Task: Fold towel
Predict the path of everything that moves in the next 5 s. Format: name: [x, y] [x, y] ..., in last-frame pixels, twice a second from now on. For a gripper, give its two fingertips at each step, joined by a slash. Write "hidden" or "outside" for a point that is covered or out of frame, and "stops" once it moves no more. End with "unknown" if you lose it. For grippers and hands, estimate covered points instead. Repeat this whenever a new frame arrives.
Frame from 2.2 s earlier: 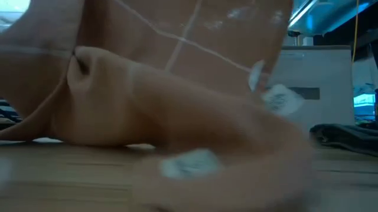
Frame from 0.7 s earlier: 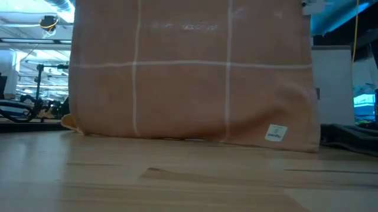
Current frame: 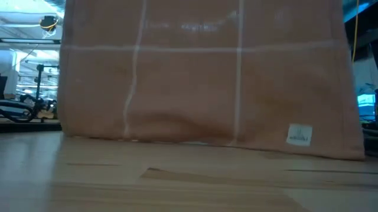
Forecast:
peach towel with white stripes: [208, 71] [216, 71] [191, 75] [189, 82] [170, 65] [196, 65] [193, 85] [189, 106] stops
robot's right gripper: outside outside outside outside outside outside outside outside [333, 32]/[332, 32] [363, 85]/[335, 84] [340, 112]/[316, 109]

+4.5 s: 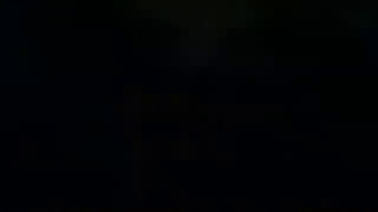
robot's left gripper: outside outside outside outside outside outside outside outside [76, 32]/[76, 31] [84, 55]/[84, 53] [99, 71]/[103, 66]
robot's right gripper: [363, 85]/[335, 84] [340, 112]/[316, 109] [347, 161]/[328, 158] [327, 99]/[326, 100] [325, 130]/[315, 130] [308, 127]/[293, 126] [325, 36]/[324, 36] outside outside outside outside

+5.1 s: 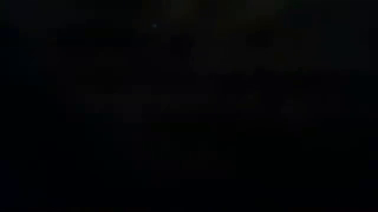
peach towel with white stripes: [189, 106] [189, 106] [189, 106] [189, 106] [189, 106] [189, 106] [189, 106] [189, 106] [189, 120] [187, 149] [187, 158]
robot's left gripper: [71, 95]/[69, 93] [85, 82]/[74, 88] [82, 110]/[76, 113] [72, 126]/[70, 133] [86, 113]/[81, 113] [78, 135]/[69, 136] [75, 134]/[64, 132] [67, 122]/[66, 121] [44, 67]/[44, 67] [34, 79]/[33, 78] [31, 114]/[31, 114]
robot's right gripper: outside outside outside outside outside outside outside outside [319, 65]/[319, 65] [307, 72]/[306, 72] [308, 116]/[309, 116]

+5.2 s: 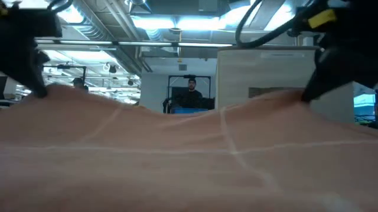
peach towel with white stripes: [189, 157] [187, 152] [188, 157] [190, 161] [190, 163] [189, 162] [189, 163] [189, 164] [189, 164] [189, 170] [189, 173]
robot's left gripper: [48, 96]/[47, 96] [57, 105]/[57, 105] [64, 109]/[64, 109] [30, 84]/[17, 71] outside outside outside [59, 65]/[40, 54] [76, 113]/[68, 111] [16, 144]/[0, 139] [73, 82]/[65, 77]
robot's right gripper: [301, 98]/[301, 98] [293, 113]/[294, 113] [291, 122]/[292, 120] [274, 97]/[272, 96] outside/[328, 164] outside/[361, 198] [317, 8]/[272, 49] [269, 115]/[258, 113] [261, 119]/[252, 120] [301, 156]/[275, 154] [269, 78]/[255, 84]

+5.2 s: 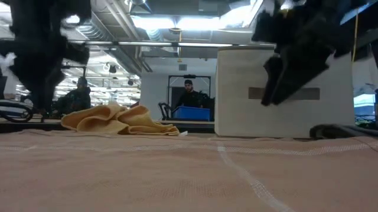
peach towel with white stripes: [189, 173] [189, 173] [189, 173] [189, 173] [189, 173] [189, 173] [189, 172] [188, 171] [188, 168] [189, 160] [190, 146]
robot's left gripper: [49, 111]/[43, 110] [33, 136]/[24, 134] [30, 134]/[28, 134] [33, 134]/[33, 134] [34, 134]/[33, 134] [34, 134]/[33, 134] [34, 134]/[33, 134] [41, 124]/[40, 124] [59, 104]/[59, 104] [73, 103]/[73, 103] [81, 113]/[81, 113]
robot's right gripper: [273, 104]/[264, 105] [275, 123]/[266, 123] [274, 115]/[265, 114] [283, 123]/[277, 123] [289, 136]/[284, 137] [287, 139]/[283, 139] [285, 133]/[283, 133] [282, 125]/[282, 125] [287, 110]/[286, 110] [278, 100]/[278, 100] [288, 114]/[288, 114]

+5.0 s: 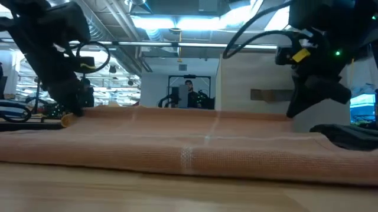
peach towel with white stripes: [190, 146] [190, 150] [190, 152] [190, 155] [189, 161] stops
robot's left gripper: [81, 113]/[81, 113] [90, 110]/[91, 111] [83, 104]/[84, 101] outside outside [67, 103]/[57, 99] [71, 118]/[67, 115] [65, 120]/[66, 121] [54, 129]/[55, 130] [58, 127]/[59, 125] [72, 116]/[73, 110]
robot's right gripper: [288, 114]/[288, 114] [284, 115]/[284, 114] [273, 98]/[269, 101] [302, 153]/[287, 151] [315, 114]/[297, 119] [260, 120]/[253, 117] [266, 123]/[262, 120] [234, 91]/[237, 94] [235, 100]/[237, 101] stops

